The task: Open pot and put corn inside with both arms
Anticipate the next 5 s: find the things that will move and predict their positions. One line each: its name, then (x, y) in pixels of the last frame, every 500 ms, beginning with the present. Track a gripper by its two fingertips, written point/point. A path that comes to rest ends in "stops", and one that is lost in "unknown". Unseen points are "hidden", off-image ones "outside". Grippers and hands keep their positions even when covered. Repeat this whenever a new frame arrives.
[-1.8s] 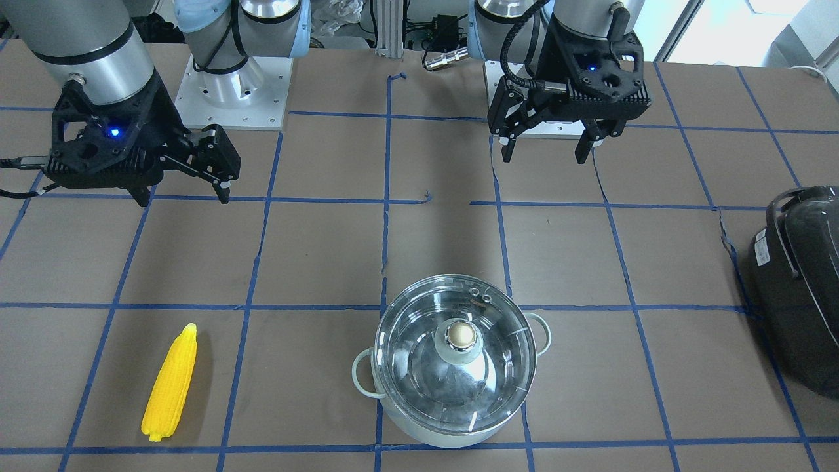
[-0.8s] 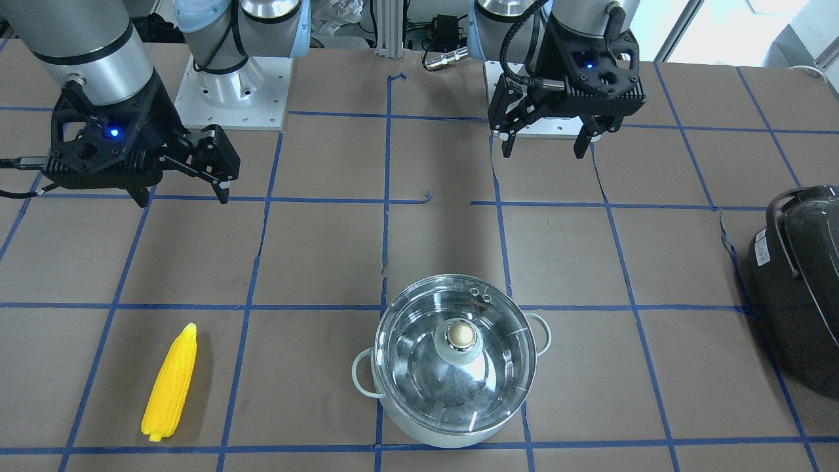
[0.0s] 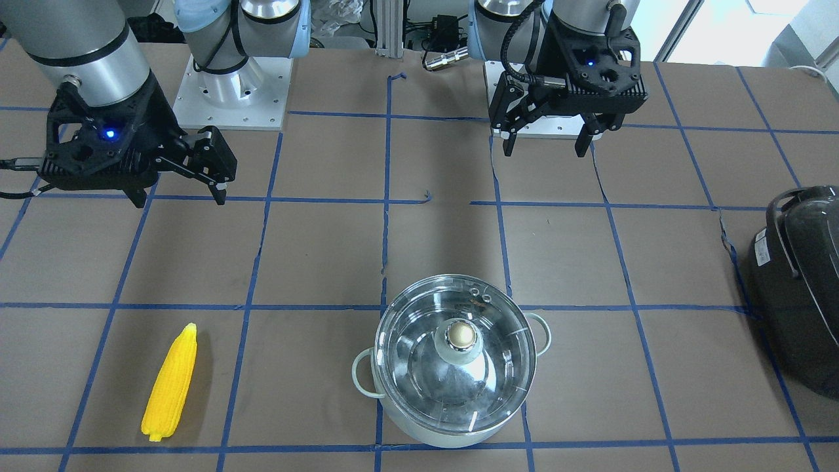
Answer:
glass pot lid with knob: (455, 351) (455, 351) (455, 351) (455, 351) (455, 351) (455, 351) (455, 351) (455, 351) (475, 354) (507, 359) (542, 362)
robot's left gripper: (574, 154)/(508, 153) (575, 155)/(509, 154) (575, 156)/(510, 156) (577, 164)/(511, 164) (569, 226)/(505, 227) (553, 301)/(489, 307) (501, 329)/(440, 338) (489, 337)/(430, 346) (481, 342)/(438, 348) (482, 344)/(450, 348) (566, 353)/(534, 358)
robot's right gripper: (221, 199)/(147, 202) (223, 199)/(150, 202) (221, 199)/(148, 202) (219, 201)/(146, 203) (213, 205)/(140, 206) (199, 214)/(126, 214) (167, 244)/(96, 241) (161, 287)/(92, 283) (173, 336)/(110, 332) (192, 387)/(136, 384) (192, 404)/(140, 399)

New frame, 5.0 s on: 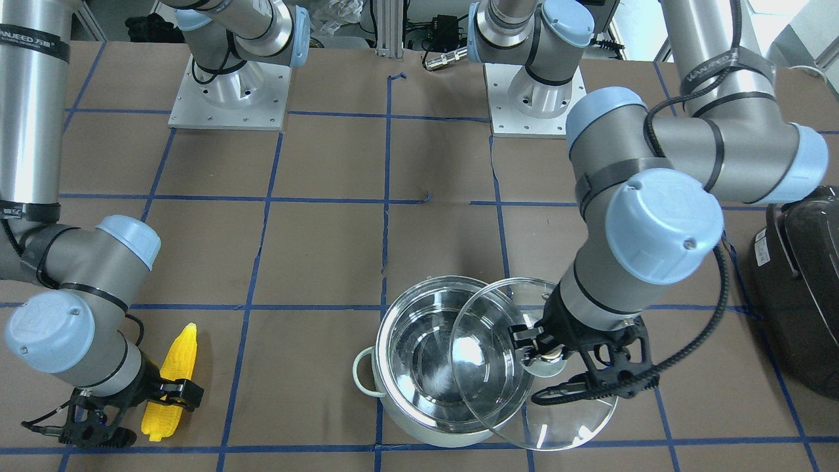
yellow corn cob: (170, 382) (163, 378) (173, 369) (281, 342) (405, 315) (431, 329) (457, 342) (467, 351) (459, 356) (452, 361) (447, 364)
glass pot lid with knob: (535, 363) (604, 350) (658, 340) (649, 328) (631, 312) stops
robot's left gripper: (556, 353)/(524, 359) (638, 348)/(607, 349) (684, 339)/(654, 335) (668, 323)/(640, 320) (647, 308)/(622, 305) (643, 307)/(619, 305) (648, 308)/(619, 306) (667, 307)/(619, 303) (684, 283)/(630, 277) (645, 219)/(583, 214) (604, 170)/(539, 168)
robot's right gripper: (192, 404)/(139, 399) (180, 404)/(153, 402) (184, 393)/(162, 393) (292, 362)/(268, 365) (419, 332)/(396, 334) (469, 350)/(446, 351) (486, 360)/(464, 360) (494, 361)/(458, 363) (490, 346)/(429, 350) (343, 307)/(268, 311) (198, 214)/(120, 216)

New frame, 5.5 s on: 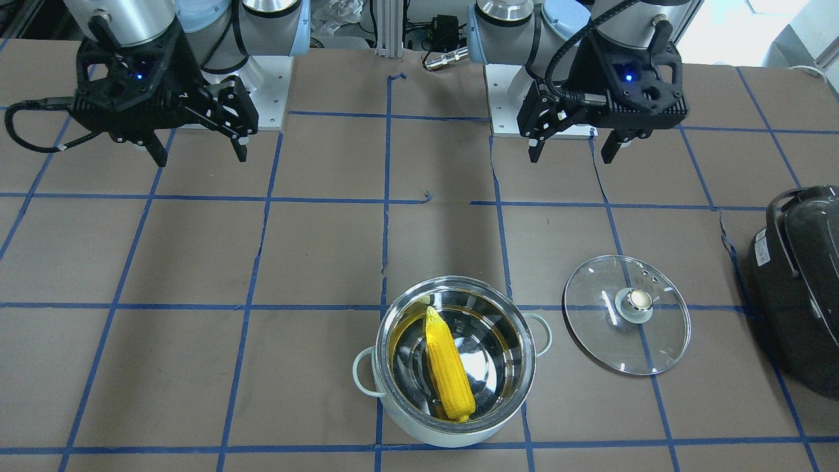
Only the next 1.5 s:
robot's right gripper: (239, 158)/(165, 162) (247, 159)/(173, 163) (238, 165)/(164, 168) (225, 169)/(151, 170)

